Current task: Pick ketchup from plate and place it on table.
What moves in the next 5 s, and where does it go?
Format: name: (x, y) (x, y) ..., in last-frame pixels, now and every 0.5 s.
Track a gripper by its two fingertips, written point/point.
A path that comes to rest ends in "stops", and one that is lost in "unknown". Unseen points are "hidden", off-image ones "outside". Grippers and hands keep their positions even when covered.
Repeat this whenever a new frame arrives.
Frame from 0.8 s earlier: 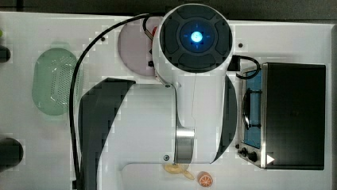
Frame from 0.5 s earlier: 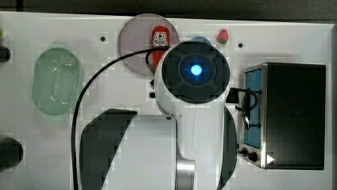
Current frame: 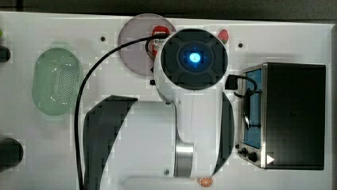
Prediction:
red ketchup bottle: (161, 47) hidden hidden hidden hidden hidden hidden hidden hidden hidden (186, 99)
gripper: (189, 105)/(164, 81) (181, 93)/(159, 73) (176, 81)/(155, 66) (174, 66)/(151, 59) (175, 59)/(154, 57) (175, 56)/(154, 54) (170, 50)/(156, 49) (170, 47)/(154, 45) (174, 54)/(156, 52) (196, 73)/(174, 68) (194, 105)/(176, 100)

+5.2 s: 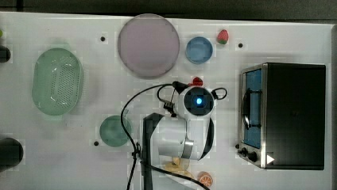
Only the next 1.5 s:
gripper: (190, 114)/(174, 109) (188, 114)/(172, 109) (191, 107)/(170, 100) (193, 100)/(170, 83)

